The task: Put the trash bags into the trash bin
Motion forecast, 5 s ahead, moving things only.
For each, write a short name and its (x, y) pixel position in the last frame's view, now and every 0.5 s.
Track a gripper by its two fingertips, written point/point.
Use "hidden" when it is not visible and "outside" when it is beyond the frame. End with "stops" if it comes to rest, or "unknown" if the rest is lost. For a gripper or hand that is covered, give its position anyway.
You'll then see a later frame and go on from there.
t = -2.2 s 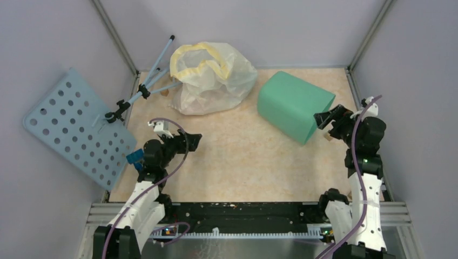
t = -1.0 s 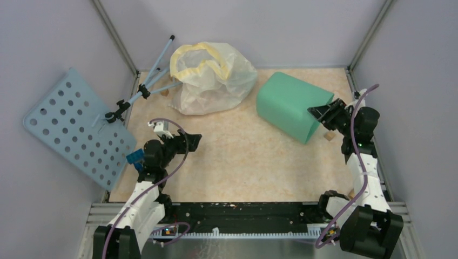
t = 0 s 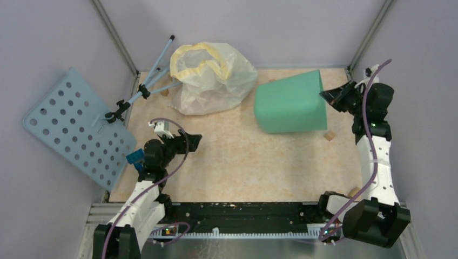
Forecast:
green trash bin: (293, 104) (299, 120) (299, 122) (300, 119) (321, 103) (308, 106) stops
robot's left gripper: (186, 136)/(200, 135) (186, 137)/(200, 135) (187, 137)/(201, 136) (187, 137)/(201, 136) (187, 138)/(201, 136) (187, 138)/(201, 136) (181, 136)/(195, 131) (165, 105)/(176, 97) (166, 94)/(176, 83) (169, 79)/(177, 69) (171, 74)/(177, 64)
robot's right gripper: (321, 92)/(321, 92) (315, 83)/(329, 88) (331, 105)/(350, 117) (312, 117)/(315, 119) (320, 89)/(320, 89) (279, 100)/(299, 98) (278, 83)/(301, 79) (240, 76)/(255, 70) (222, 74)/(240, 65) (235, 75)/(235, 75) (238, 76)/(238, 76)

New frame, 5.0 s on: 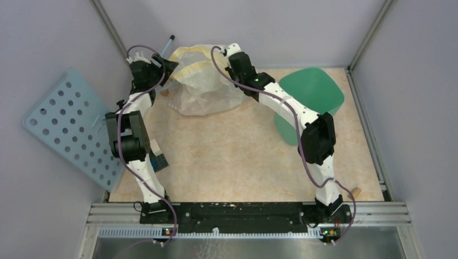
translucent bag with yellow rim: (208, 80) (207, 80) (217, 89) (218, 104) (214, 111) (215, 111) (216, 109) stops
pink trash bag: hidden hidden (210, 93) (218, 96) (214, 97) (217, 99) (216, 99) (218, 98) (219, 100) stops
robot's left gripper: (170, 73)/(177, 63) (172, 69)/(172, 69) (182, 94)/(182, 94) (188, 132)/(188, 132) (190, 134)/(190, 134) (190, 134)/(190, 134) (191, 133)/(191, 133) (194, 126)/(194, 126) (191, 122)/(191, 122) (198, 123)/(198, 123) (205, 126)/(205, 126)
robot's right gripper: (238, 76)/(238, 76) (245, 77)/(245, 77) (265, 96)/(266, 95) (251, 100)/(265, 95) (233, 112)/(246, 101) (242, 103)/(260, 93) (222, 118)/(228, 110) (220, 115)/(220, 115) (230, 110)/(230, 110) (235, 91)/(236, 89) (234, 93)/(239, 88)

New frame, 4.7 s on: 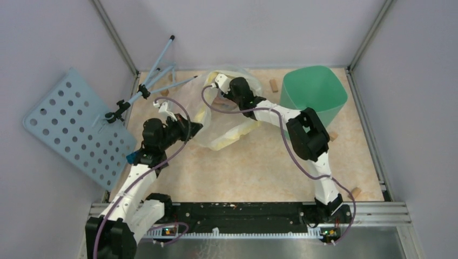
blue trash bag: (233, 89) (235, 90) (237, 91) (239, 91) (240, 92) (240, 92) (241, 92) (242, 92) (244, 91) (241, 94) (232, 105)
pink trash bag: (220, 102) (221, 102) (224, 102) (222, 104) (221, 105) (223, 106) (225, 106) (227, 106) (229, 109) (229, 113) (222, 119)
robot's left gripper: (202, 125)/(202, 125) (205, 125)/(205, 125) (205, 125)/(205, 125) (206, 128)/(206, 128) (206, 130)/(206, 130) (205, 130)/(205, 130) (205, 130)/(205, 130) (205, 130)/(205, 130) (205, 130)/(205, 130) (205, 127)/(205, 127) (191, 108)/(191, 108)
robot's right gripper: (235, 93)/(239, 87) (234, 96)/(239, 91) (241, 94)/(241, 94) (236, 91)/(236, 91) (228, 100)/(228, 100) (230, 113)/(235, 109) (238, 100)/(241, 98) (236, 95)/(246, 92) (246, 99)/(246, 99) (238, 89)/(238, 89) (226, 102)/(227, 102)

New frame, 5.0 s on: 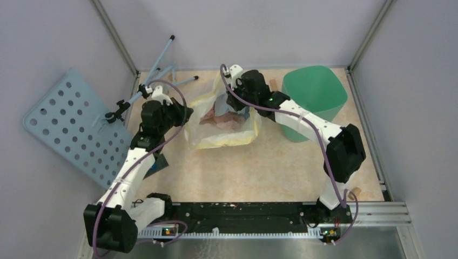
translucent bag with yellow rim: (221, 112) (222, 112) (223, 110) (214, 87) (213, 89) (216, 91) (218, 90) (218, 91) (218, 95) stops
blue trash bag: (233, 104) (227, 110) (239, 81) (244, 102) (234, 140) (228, 139) (224, 120) (230, 116) (242, 129) (245, 144) (248, 146)
pink trash bag: (223, 119) (221, 122) (219, 118) (215, 96) (211, 95) hidden hidden hidden (213, 98) stops
robot's left gripper: (192, 110)/(192, 110) (190, 103)/(190, 103) (193, 95)/(193, 95) (185, 50)/(185, 50) (174, 56)/(175, 55) (171, 70)/(180, 61) (176, 98)/(187, 91) (183, 122)/(193, 116) (187, 129)/(196, 124) (197, 136)/(206, 133) (211, 141)/(221, 139)
robot's right gripper: (226, 102)/(227, 102) (228, 94)/(228, 94) (252, 63)/(252, 63) (259, 93)/(259, 93) (242, 129)/(242, 129) (234, 127)/(234, 127) (220, 101)/(221, 100) (221, 87)/(221, 87) (241, 111)/(241, 111) (246, 136)/(258, 130) (252, 136)/(268, 128)

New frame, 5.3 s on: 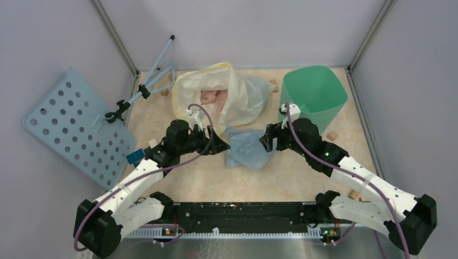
blue trash bag: (250, 148) (250, 149) (250, 149) (246, 146) (240, 141) (242, 157) (241, 168) (240, 170) (241, 169) (243, 166) (249, 160)
robot's left gripper: (221, 147)/(230, 146) (227, 152)/(237, 152) (229, 151)/(238, 151) (232, 148)/(234, 147) (227, 137)/(227, 137) (225, 153)/(225, 153) (222, 164)/(222, 164) (223, 164)/(223, 164) (223, 165)/(223, 165) (211, 157)/(220, 160) (210, 158)/(220, 159)
robot's right gripper: (260, 139)/(276, 133) (266, 148)/(280, 146) (270, 149)/(271, 149) (267, 153)/(268, 153) (265, 157)/(275, 155) (266, 155)/(277, 152) (256, 164)/(270, 159) (243, 157)/(253, 149) (236, 146)/(238, 145) (243, 138)/(243, 137) (252, 141)/(252, 141)

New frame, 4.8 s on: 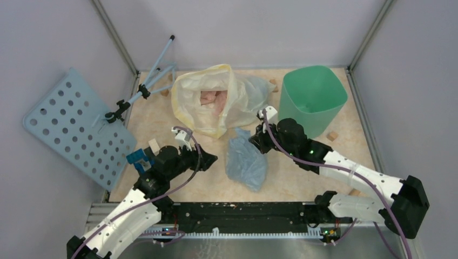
blue trash bag: (246, 160) (253, 160) (253, 160) (250, 160) (251, 159) (259, 155) (265, 150) (265, 148) (264, 150) stops
robot's left gripper: (209, 155)/(217, 157) (215, 162)/(227, 165) (223, 160)/(231, 165) (224, 155)/(232, 157) (228, 146)/(235, 147) (222, 156)/(233, 152) (226, 156)/(234, 155) (232, 168)/(236, 162) (240, 174)/(241, 163) (244, 172)/(245, 159) (248, 160)/(248, 160)
robot's right gripper: (249, 139)/(249, 139) (253, 140)/(253, 139) (253, 139)/(253, 139) (249, 139)/(249, 139) (246, 140)/(247, 140) (257, 134)/(257, 134) (267, 128)/(267, 128) stops

